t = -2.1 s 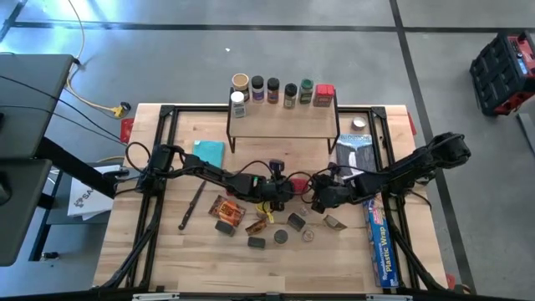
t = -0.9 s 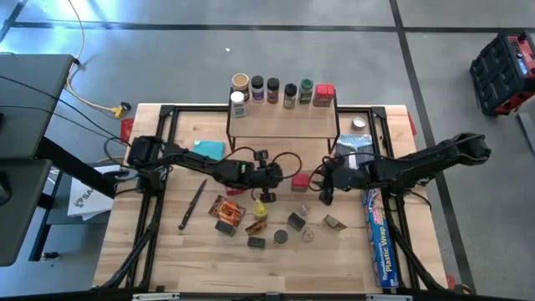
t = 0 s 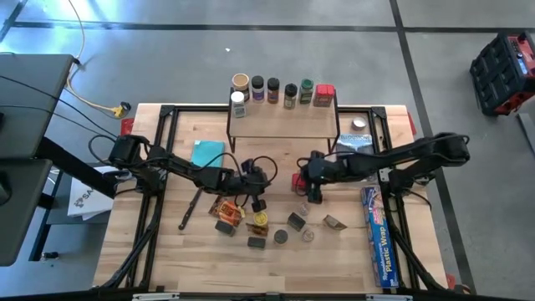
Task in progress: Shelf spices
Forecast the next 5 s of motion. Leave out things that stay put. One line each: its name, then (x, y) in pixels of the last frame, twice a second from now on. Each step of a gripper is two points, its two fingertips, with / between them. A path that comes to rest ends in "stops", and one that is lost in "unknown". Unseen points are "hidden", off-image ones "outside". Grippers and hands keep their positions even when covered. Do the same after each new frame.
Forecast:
red-lidded spice tin: (300, 183) (300, 183) (307, 163) (318, 123) (322, 111) (323, 110) (323, 110) stops
robot's right gripper: (298, 188)/(300, 171) (298, 189)/(299, 177) (305, 175)/(306, 164) (318, 125)/(319, 114) (320, 116)/(323, 104) (321, 114)/(323, 102) (323, 115)/(325, 103) (325, 110)/(327, 94) (327, 114)/(326, 98) (328, 111)/(328, 94) (327, 108)/(327, 92)

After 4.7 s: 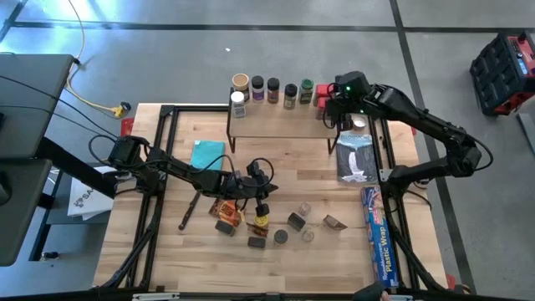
red-lidded spice tin: hidden hidden hidden hidden (233, 183) (233, 183) (233, 183) (234, 183) (237, 184) (241, 182) (246, 182)
robot's left gripper: (278, 187)/(278, 187) (278, 187)/(278, 187) (278, 187)/(278, 187) (279, 189)/(279, 189) (267, 191)/(267, 191) (258, 191)/(258, 191) (235, 188)/(236, 189) (222, 186)/(223, 188) (243, 200)/(243, 200) (235, 187)/(235, 187) (229, 178)/(229, 178)
robot's right gripper: (329, 110)/(328, 93) (327, 107)/(327, 91) (323, 112)/(325, 95) (312, 172)/(313, 155) (295, 215)/(294, 198) (291, 234)/(295, 218) (285, 229)/(291, 213) (279, 224)/(284, 206) (285, 231)/(290, 211) (287, 226)/(293, 207) (286, 224)/(292, 205)

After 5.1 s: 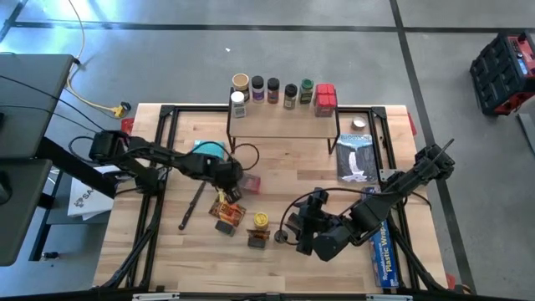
red-lidded spice tin: (248, 182) (281, 186) (281, 186) (282, 186) (287, 186) (287, 183) (285, 178) (284, 176) (283, 180) stops
robot's left gripper: (235, 184)/(235, 185) (261, 192)/(261, 192) (265, 184)/(265, 184) (272, 181)/(272, 181) (278, 183)/(278, 183) (279, 181)/(279, 181) (278, 175)/(278, 175) (274, 171)/(274, 171) (273, 177)/(273, 177) (266, 174)/(266, 174) (260, 188)/(260, 188)
robot's right gripper: (286, 224)/(292, 205) (296, 200)/(303, 185) (298, 191)/(307, 180) (297, 189)/(301, 186) (294, 181)/(296, 179) (292, 175)/(293, 174) (291, 170)/(292, 170) (291, 178)/(291, 177) (293, 177)/(293, 176) (301, 175)/(302, 173) (286, 189)/(289, 175)

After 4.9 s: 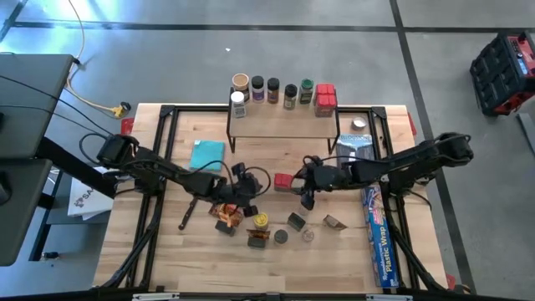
red-lidded spice tin: (283, 182) (283, 182) (283, 183) (283, 184) (296, 168) (313, 138) (322, 122) (322, 121) stops
robot's left gripper: (262, 185)/(262, 185) (257, 193)/(257, 193) (255, 194)/(255, 194) (255, 194)/(255, 194) (255, 194)/(255, 194) (266, 193)/(266, 193) (271, 191)/(271, 191) stops
robot's right gripper: (289, 188)/(292, 176) (278, 184)/(282, 169) (279, 188)/(282, 173) (280, 188)/(282, 176) (286, 181)/(287, 170) (316, 133)/(319, 122) (322, 126)/(323, 115) (322, 126)/(323, 115) (324, 126)/(325, 111) (327, 123)/(328, 107) (322, 131)/(325, 115)

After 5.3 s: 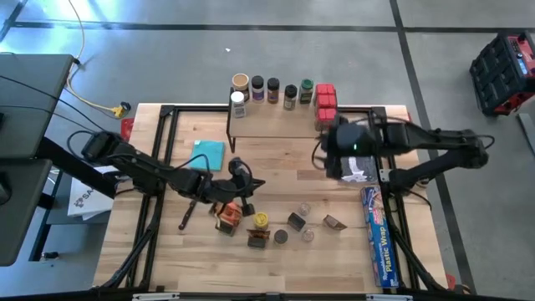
robot's left gripper: (265, 182)/(265, 182) (256, 189)/(256, 189) (245, 198)/(245, 198) (237, 202)/(237, 202) (229, 204)/(229, 209) (233, 194)/(235, 202) (243, 191)/(244, 199) (251, 182)/(252, 191) (249, 179)/(251, 186) stops
robot's right gripper: (313, 157)/(315, 140) (313, 199)/(315, 182) (298, 213)/(300, 196) (292, 196)/(292, 180) (284, 201)/(283, 186) (284, 197)/(283, 182) (288, 182)/(288, 166) (293, 115)/(296, 100) (286, 94)/(287, 79) (288, 94)/(289, 81) (287, 99)/(288, 86)

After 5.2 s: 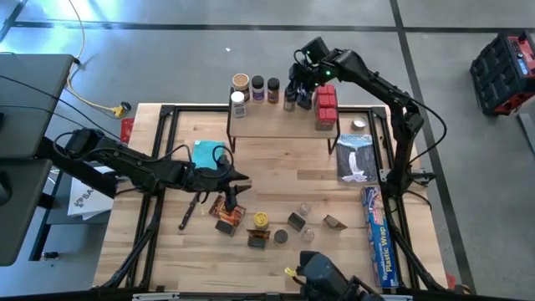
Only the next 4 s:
black-lidded spice jar: (289, 99) (276, 107) (262, 115) (252, 120) (248, 120) (243, 121) (240, 121) stops
robot's right gripper: (287, 101)/(287, 89) (280, 114)/(279, 105) (260, 123)/(260, 113) (246, 117)/(247, 106) (241, 120)/(242, 110) (238, 121)/(239, 111) (237, 121)/(237, 111) (235, 121)/(236, 107) (246, 110)/(246, 94)

